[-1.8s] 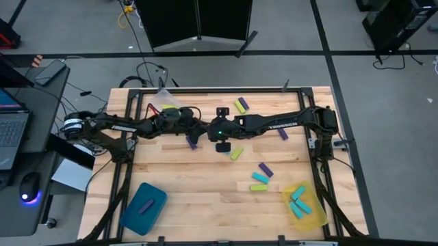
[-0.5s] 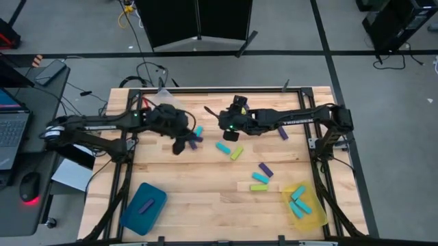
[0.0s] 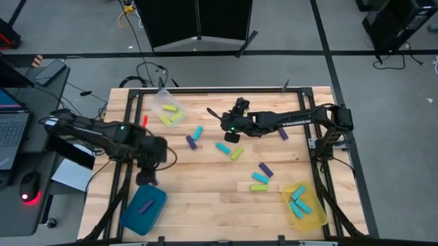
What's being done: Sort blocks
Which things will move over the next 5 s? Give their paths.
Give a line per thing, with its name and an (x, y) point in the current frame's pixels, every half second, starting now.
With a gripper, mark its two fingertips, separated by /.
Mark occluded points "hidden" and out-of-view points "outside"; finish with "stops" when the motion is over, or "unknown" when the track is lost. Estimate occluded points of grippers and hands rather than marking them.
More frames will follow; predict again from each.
robot's left gripper: (154, 177)/(154, 179) (147, 194)/(147, 196) (145, 205)/(145, 207) (148, 204)/(147, 208) (150, 206)/(150, 206) (174, 183)/(174, 183) (192, 160)/(192, 160) (200, 151)/(200, 151) (207, 148)/(207, 148) (203, 146)/(203, 146) (197, 142)/(197, 142)
robot's right gripper: (227, 119)/(230, 112) (227, 119)/(230, 112) (227, 119)/(230, 112) (227, 119)/(230, 112) (228, 119)/(230, 113) (232, 131)/(232, 130) (233, 140)/(234, 138) (221, 141)/(221, 141) (220, 145)/(222, 141) (218, 145)/(222, 138) (222, 149)/(226, 142)

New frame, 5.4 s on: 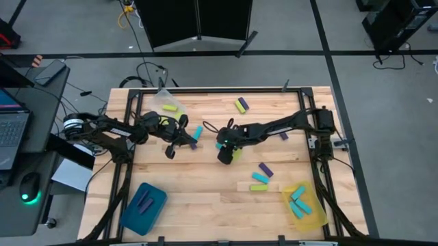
turquoise block: (223, 148) (224, 147) (240, 150) hidden hidden hidden (307, 221) stops
robot's right gripper: (221, 151)/(225, 144) (222, 148)/(225, 144) (233, 148)/(235, 145) (280, 180)/(284, 177) (300, 199)/(304, 196) (297, 214)/(301, 211) (298, 214)/(305, 206) (288, 175)/(294, 167) (277, 135)/(284, 130) (277, 130)/(285, 125) (276, 132)/(281, 129)

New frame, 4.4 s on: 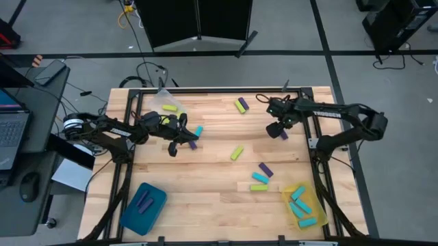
purple block: (282, 133) hidden hidden (229, 127) (223, 133) (223, 132) (223, 131) (212, 137) (189, 156) (164, 187) (153, 213)
robot's left gripper: (199, 138)/(199, 138) (199, 138)/(199, 138) (200, 134)/(200, 135) (207, 134)/(206, 137) (221, 131)/(221, 139) (229, 133)/(228, 140) (229, 131)/(228, 136) (223, 137)/(221, 141) (191, 158)/(188, 163) (158, 189)/(158, 194) (144, 210)/(144, 215)
robot's right gripper: (278, 130)/(285, 125) (276, 132)/(282, 129) (258, 121)/(260, 119) (225, 127)/(226, 123) (221, 133)/(222, 128) (222, 133)/(222, 128) (222, 133)/(223, 127) (230, 125)/(234, 113) (228, 125)/(228, 125) (224, 134)/(224, 134) (223, 134)/(223, 133)

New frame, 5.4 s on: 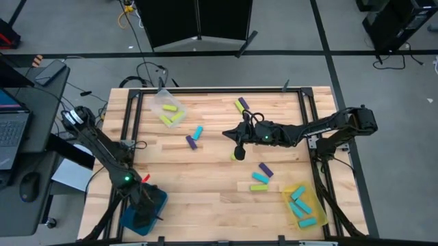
lime green block: (237, 153) (237, 153) (237, 153) (237, 153) (237, 153) (237, 153) (236, 153) (235, 150) (234, 145) (234, 140) (238, 141)
robot's left gripper: (145, 215)/(145, 220) (143, 209)/(142, 216) (168, 185)/(168, 185) (190, 169)/(190, 169) (191, 166)/(191, 166) (192, 163)/(192, 163) (199, 161)/(199, 162) (201, 159)/(201, 159) (201, 156)/(201, 156) (201, 154)/(201, 154) (201, 148)/(201, 148)
robot's right gripper: (223, 133)/(223, 133) (223, 133)/(223, 133) (233, 140)/(233, 139) (240, 153)/(240, 150) (242, 154)/(238, 146) (243, 153)/(239, 146) (243, 154)/(240, 149) (243, 153)/(241, 149) (240, 150)/(240, 146) (239, 143)/(240, 139) (243, 145)/(244, 141)

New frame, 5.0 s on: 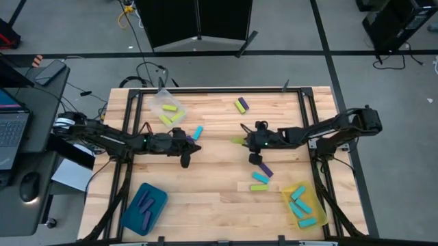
robot's left gripper: (201, 148)/(201, 148) (207, 146)/(208, 147) (215, 143)/(216, 144) (215, 141)/(216, 143) (215, 141)/(216, 143) (216, 141)/(216, 143) (216, 142)/(216, 143) (215, 141)/(216, 144) (215, 140)/(216, 144) (214, 138)/(216, 143) (219, 136)/(221, 140)

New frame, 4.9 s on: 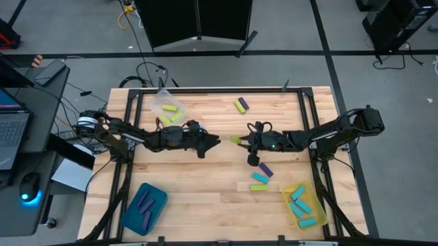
lime green block: (236, 140) (236, 141) (238, 139) (239, 139) (240, 138) (239, 138) (239, 137) (233, 131) (223, 122) hidden hidden
robot's left gripper: (219, 137)/(221, 141) (220, 133)/(222, 137) (230, 133)/(233, 137) (234, 138)/(237, 141) (234, 136)/(237, 139) (234, 137)/(236, 140) (234, 137)/(235, 139) (232, 133)/(232, 135) (209, 120)/(210, 122) (175, 113)/(176, 115) (163, 108)/(165, 110)
robot's right gripper: (238, 144)/(239, 140) (238, 145)/(239, 140) (241, 143)/(243, 138) (242, 142)/(243, 138) (243, 143)/(244, 138) (243, 143)/(244, 138) (242, 143)/(244, 136) (243, 141)/(246, 132) stops

